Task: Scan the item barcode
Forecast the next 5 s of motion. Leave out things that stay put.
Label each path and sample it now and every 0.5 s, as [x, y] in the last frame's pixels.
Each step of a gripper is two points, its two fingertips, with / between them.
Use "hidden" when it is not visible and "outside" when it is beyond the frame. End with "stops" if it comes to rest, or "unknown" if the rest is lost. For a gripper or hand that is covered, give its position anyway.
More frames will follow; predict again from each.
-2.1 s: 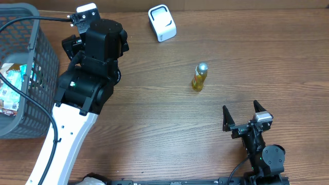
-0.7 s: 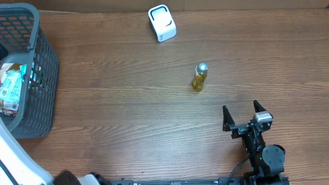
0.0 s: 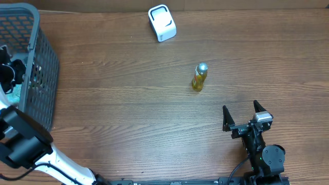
small teal and white container: hidden hidden hidden hidden hidden [140, 48] [160, 63] [158, 69] [162, 74] [169, 80] [174, 84]
robot's left gripper: [17, 84]/[39, 71] [31, 86]/[46, 78] [21, 80]/[34, 73] outside [50, 34]/[71, 28] [128, 48]/[146, 48] [155, 63]/[171, 63] [146, 63]/[162, 62] [155, 78]/[168, 77] [163, 83]/[177, 83] [162, 85]/[184, 84]

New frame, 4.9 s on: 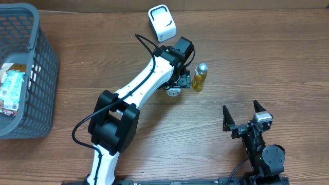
flat teal packet: [12, 86] [12, 86] hidden hidden [12, 86] [12, 86] [12, 86] [12, 82] [9, 69] [6, 34] [40, 31]
brown and beige snack pouch: [10, 89] [10, 89] hidden hidden [10, 89] [10, 89] [10, 89] [14, 85] [15, 72] [12, 41] [52, 42]
robot's left gripper: [162, 85]/[183, 84] [155, 68]/[180, 67] [26, 6]/outside outside outside/[21, 85] outside/[25, 81] [5, 87]/[31, 85] [14, 89]/[27, 88] [18, 68]/[28, 67] outside [45, 34]/[57, 32]

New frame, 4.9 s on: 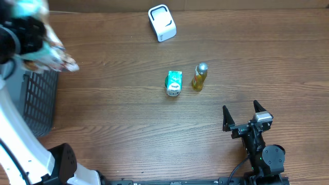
flat teal packet: [30, 28] [100, 47] [116, 77] [124, 94] [122, 95] [123, 93] [135, 92] [147, 95] [148, 99] stops
brown and beige snack pouch: [44, 40] [103, 53] [124, 82] [133, 97] [130, 95] [125, 94] [122, 94] stops
robot's left gripper: [29, 29]/[41, 27] [100, 53]/[112, 53] [122, 86]/[132, 86] [118, 95]/[129, 96] [121, 95]/[129, 96] [111, 93]/[117, 93] [131, 90]/[135, 90] [140, 95]/[153, 93] [128, 86]/[131, 86] [121, 94]/[123, 94] [127, 103]/[127, 103]

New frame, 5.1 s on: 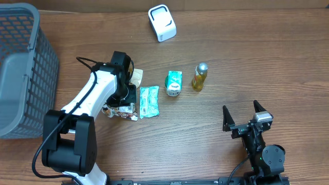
robot's left gripper: [127, 104]/[127, 104] [118, 104]/[118, 104] [91, 97]/[94, 96] [72, 104]/[96, 92] stops

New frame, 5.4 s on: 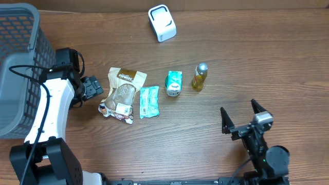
robot's right gripper: [224, 108]/[251, 100] [246, 86]/[282, 77] [218, 64]/[244, 60] [200, 67]/[221, 65] [192, 72]/[215, 70] [189, 69]/[213, 67] [192, 71]/[210, 70] [195, 74]/[207, 73] [193, 72]/[209, 71] stops

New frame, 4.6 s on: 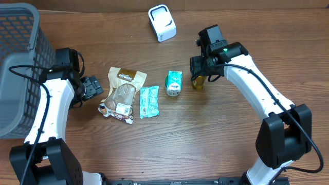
yellow bottle with silver cap: [199, 77] [199, 77] [199, 80] [202, 68] [194, 69] [185, 78] [184, 82] [181, 87] [170, 88] [186, 23] [170, 12]
robot's right gripper: [193, 70]/[208, 68] [196, 72]/[208, 70] [199, 77]/[206, 76] [219, 58]/[222, 59] [208, 65]/[209, 66] [198, 73]/[199, 74] [195, 78]/[198, 78] [192, 82]/[195, 82] [181, 80]/[184, 79] [191, 22]/[198, 19] [158, 15]/[164, 10]

